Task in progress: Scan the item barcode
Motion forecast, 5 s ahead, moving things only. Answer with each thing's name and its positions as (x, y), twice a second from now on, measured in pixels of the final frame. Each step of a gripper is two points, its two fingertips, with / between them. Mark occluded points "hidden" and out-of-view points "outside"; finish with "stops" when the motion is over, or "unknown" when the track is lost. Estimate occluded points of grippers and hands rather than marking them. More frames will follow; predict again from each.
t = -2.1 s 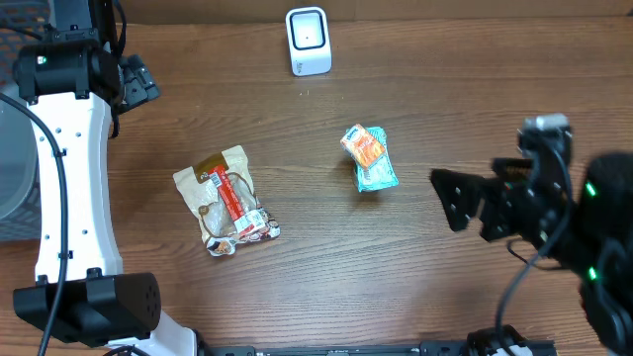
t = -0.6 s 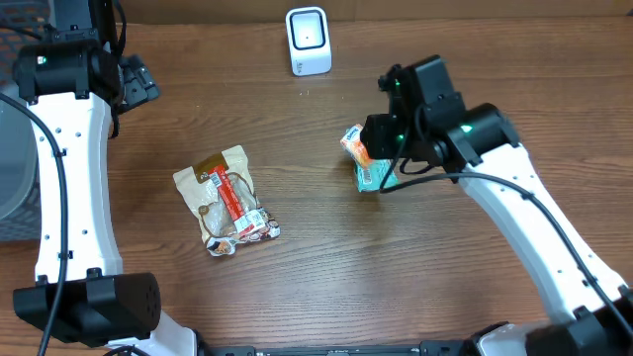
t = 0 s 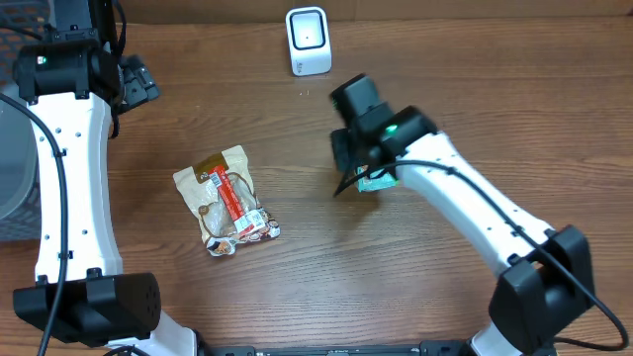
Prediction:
small orange packet: hidden hidden hidden hidden hidden (327, 130) (306, 160) (287, 173) (281, 180) (279, 183) (278, 184)
robot's right gripper: (340, 151)/(359, 146) (346, 150)/(364, 142) (350, 159)/(369, 150) (354, 159)/(368, 152) (363, 154)/(363, 154) (338, 135)/(338, 135) (301, 163)/(301, 163) (286, 172)/(286, 172) (280, 180)/(280, 180) stops

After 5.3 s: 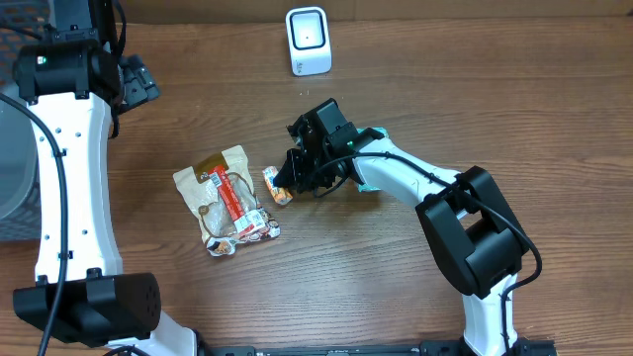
teal wipes pack: (373, 159) (373, 159) (373, 159) (373, 159) (373, 159) (373, 159) (370, 159) (356, 156) (341, 153) (333, 161) (334, 180)
robot's right gripper: (277, 183)/(278, 183) (278, 185)/(280, 185) (283, 180)/(292, 182) (277, 176)/(299, 179) (290, 146)/(318, 147) (362, 148)/(393, 152) (376, 159)/(400, 160) (386, 160)/(386, 160) (361, 139)/(361, 139) (333, 155)/(333, 155) (345, 159)/(346, 159)

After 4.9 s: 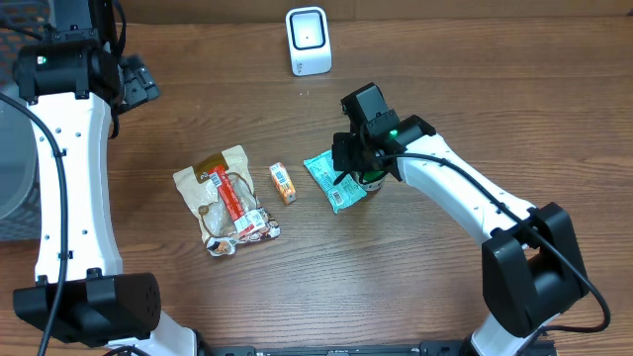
green-lidded jar: (372, 170) hidden (403, 165) stops
robot's right gripper: (341, 158)/(342, 158) (372, 174)/(376, 174) (367, 156)/(374, 156) (353, 165)/(362, 165) (352, 188)/(362, 188) (351, 173)/(365, 174) (344, 163)/(362, 166) (340, 173)/(358, 175) (339, 175)/(356, 177) (346, 177)/(346, 177) (347, 165)/(347, 165)

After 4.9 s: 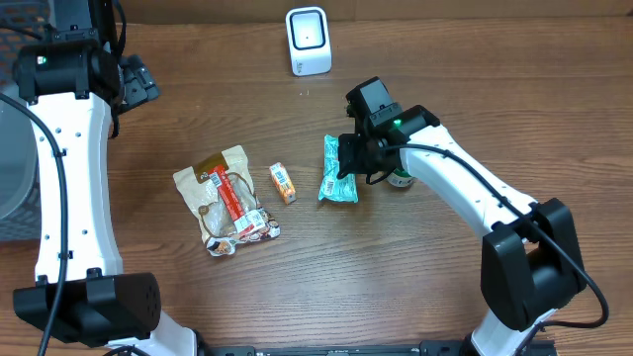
teal wipes pack: (339, 169) (338, 170) (339, 171) (347, 170) (353, 81) hidden hidden (327, 8) (326, 11) (323, 13) (309, 13)
robot's right gripper: (348, 164)/(348, 164) (346, 164)/(346, 164) (347, 165)/(347, 165) (355, 161)/(355, 161) (359, 72)/(359, 72) outside outside outside (336, 1)/(336, 1) (331, 12)/(331, 12) (317, 21)/(317, 21)

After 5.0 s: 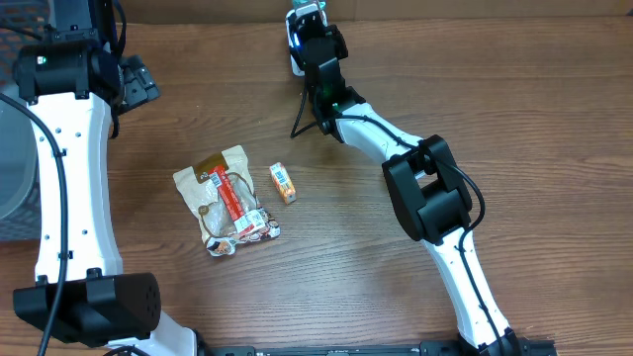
teal wipes pack: (309, 13) hidden hidden hidden (461, 150) (463, 178) stops
green-lidded jar: hidden hidden hidden (403, 165) (403, 165) (403, 165) (403, 165) (403, 165) (390, 166) (368, 168) (352, 169)
robot's right gripper: (317, 21)/(317, 21) (304, 30)/(304, 30) (311, 18)/(311, 18) (432, 57)/(432, 57) (469, 140)/(469, 140) (454, 157)/(482, 156) (436, 115)/(478, 125) (403, 137)/(446, 157) (383, 156)/(418, 171) (364, 162)/(395, 166) (338, 172)/(373, 166)

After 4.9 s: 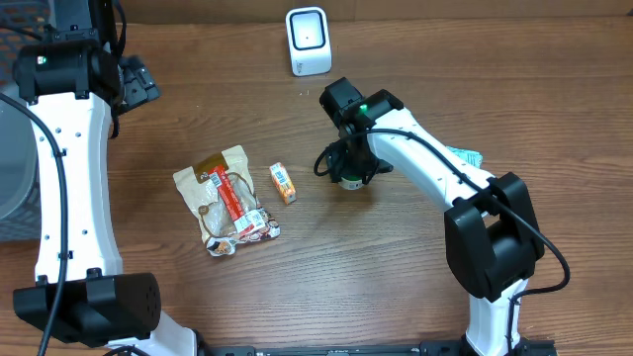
green-lidded jar: (352, 169) (353, 171) (355, 173) (357, 175) (357, 175) (357, 175) (360, 176) (365, 161) (352, 157) (348, 146) (346, 117)
robot's right gripper: (340, 175)/(371, 168) (338, 161)/(370, 162) (339, 170)/(376, 164) (338, 169)/(378, 168) (340, 176)/(377, 176) (341, 180)/(375, 181) (350, 186)/(378, 188) (347, 155)/(369, 171) (330, 148)/(347, 170) (329, 146)/(345, 171) (335, 105)/(353, 123)

